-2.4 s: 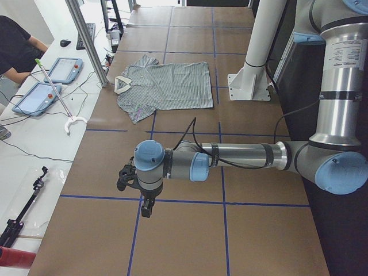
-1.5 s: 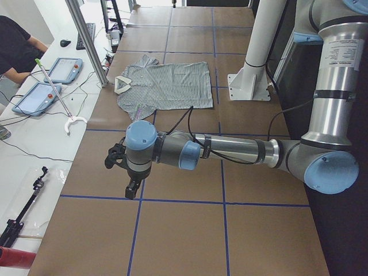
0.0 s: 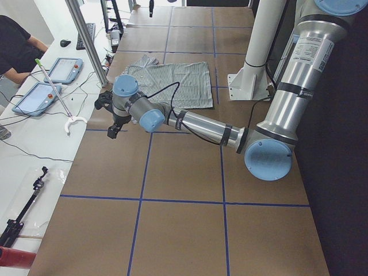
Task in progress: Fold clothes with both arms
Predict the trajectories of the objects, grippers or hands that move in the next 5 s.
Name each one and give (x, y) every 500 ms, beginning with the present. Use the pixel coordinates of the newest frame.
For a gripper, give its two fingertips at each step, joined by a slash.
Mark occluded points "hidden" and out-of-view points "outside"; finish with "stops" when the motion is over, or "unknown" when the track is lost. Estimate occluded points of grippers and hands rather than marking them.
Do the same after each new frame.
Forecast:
robot's left gripper: (115, 137)/(126, 124) (119, 122)/(127, 108) (121, 117)/(128, 103) (122, 115)/(128, 101) (122, 115)/(128, 101) (122, 114)/(128, 100) (122, 113)/(128, 99) (123, 111)/(129, 97) (123, 112)/(129, 98) (124, 112)/(130, 98) (127, 110)/(131, 97)
robot's right gripper: (152, 18)/(152, 15) (144, 37)/(147, 33) (144, 53)/(147, 48) (144, 57)/(146, 52) (144, 58)/(146, 53) (145, 58)/(146, 55) (144, 56)/(144, 56) (142, 56)/(142, 56) (140, 64)/(140, 64) (137, 74)/(137, 74) (138, 74)/(138, 70)

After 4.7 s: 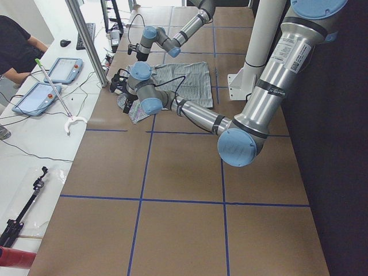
robot's left gripper: (126, 111)/(131, 97) (128, 110)/(131, 97) (131, 117)/(131, 105) (134, 124)/(133, 112) (135, 126)/(135, 115) (135, 126)/(135, 117) (134, 121)/(134, 120) (135, 112)/(135, 112) (139, 93)/(139, 93) (140, 90)/(140, 90) (141, 91)/(139, 84)
robot's right gripper: (137, 76)/(137, 74) (140, 69)/(141, 63) (146, 56)/(149, 51) (147, 55)/(149, 50) (148, 56)/(150, 50) (148, 56)/(150, 51) (148, 56)/(150, 51) (148, 56)/(150, 51) (148, 56)/(150, 50) (150, 55)/(152, 49) (151, 55)/(153, 49)

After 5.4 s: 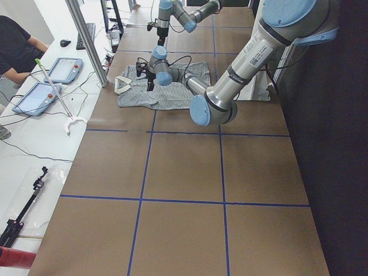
robot's left gripper: (148, 91)/(147, 79) (161, 94)/(161, 82) (171, 96)/(171, 84) (171, 96)/(171, 84) (171, 95)/(171, 84) (171, 94)/(171, 83) (170, 94)/(171, 83) (178, 95)/(176, 84) (204, 100)/(199, 90) (210, 108)/(205, 98) (212, 111)/(207, 102)
robot's right gripper: (159, 55)/(162, 50) (178, 59)/(181, 54) (195, 63)/(197, 57) (202, 66)/(203, 60) (202, 67)/(203, 60) (202, 66)/(203, 63) (204, 65)/(204, 65) (204, 63)/(204, 63) (205, 59)/(205, 59) stops

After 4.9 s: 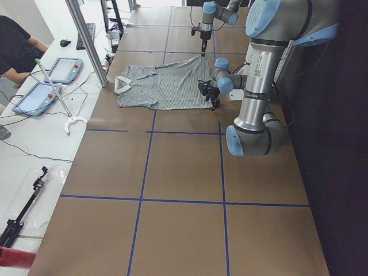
robot's left gripper: (212, 111)/(207, 102) (213, 110)/(207, 101) (212, 108)/(208, 102) (210, 106)/(209, 104) (209, 104)/(209, 104) (210, 106)/(209, 105) (214, 112)/(209, 103) (216, 112)/(211, 103) (217, 113)/(211, 104) (214, 110)/(213, 108) (214, 107)/(213, 107)

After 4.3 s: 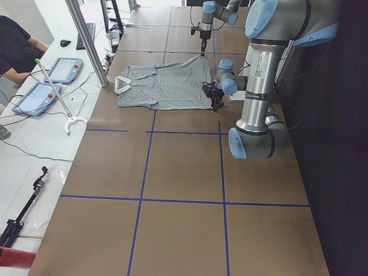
striped polo shirt: (166, 86) (167, 85) (168, 84) (176, 83) (185, 81) (185, 81) (176, 84) (172, 84) (170, 83) stops
robot's left gripper: (216, 112)/(212, 106) (214, 108)/(214, 108) (214, 102)/(214, 102) (223, 93)/(223, 93) (239, 85)/(238, 85) (226, 81)/(226, 81) (202, 87)/(202, 86) (184, 90)/(184, 90) (165, 97)/(165, 97) (159, 103)/(159, 103) (157, 101)/(157, 101)
robot's right gripper: (203, 57)/(203, 57) (203, 57)/(203, 57) (203, 55)/(203, 55) (214, 49)/(214, 49) (224, 46)/(224, 46) (209, 48)/(209, 48) (185, 47)/(185, 47) (171, 49)/(171, 49) (160, 52)/(160, 52) (155, 55)/(155, 55) (154, 53)/(154, 53)

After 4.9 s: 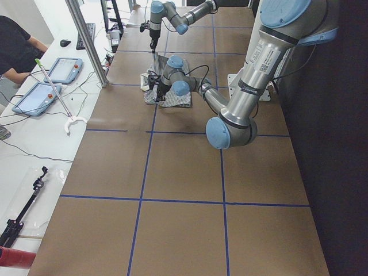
striped polo shirt: (168, 83) (168, 84) (167, 85) (167, 85) (167, 85) (167, 85) (167, 85) (167, 85) (168, 84) (177, 81) (186, 78)
robot's left gripper: (157, 102)/(157, 101) (157, 102)/(157, 102) (158, 104)/(157, 97) (160, 99)/(159, 87) (163, 91)/(162, 79) (164, 89)/(163, 77) (165, 88)/(164, 76) (165, 89)/(164, 77) (165, 90)/(164, 78) (166, 89)/(165, 77) (168, 87)/(167, 75)
robot's right gripper: (154, 54)/(154, 54) (154, 53)/(154, 53) (153, 54)/(153, 54) (154, 55)/(157, 50) (172, 55)/(174, 51) (182, 62)/(184, 57) (183, 65)/(185, 59) (184, 65)/(185, 62) (187, 62)/(187, 62) (206, 54)/(206, 54) (225, 55)/(225, 55)

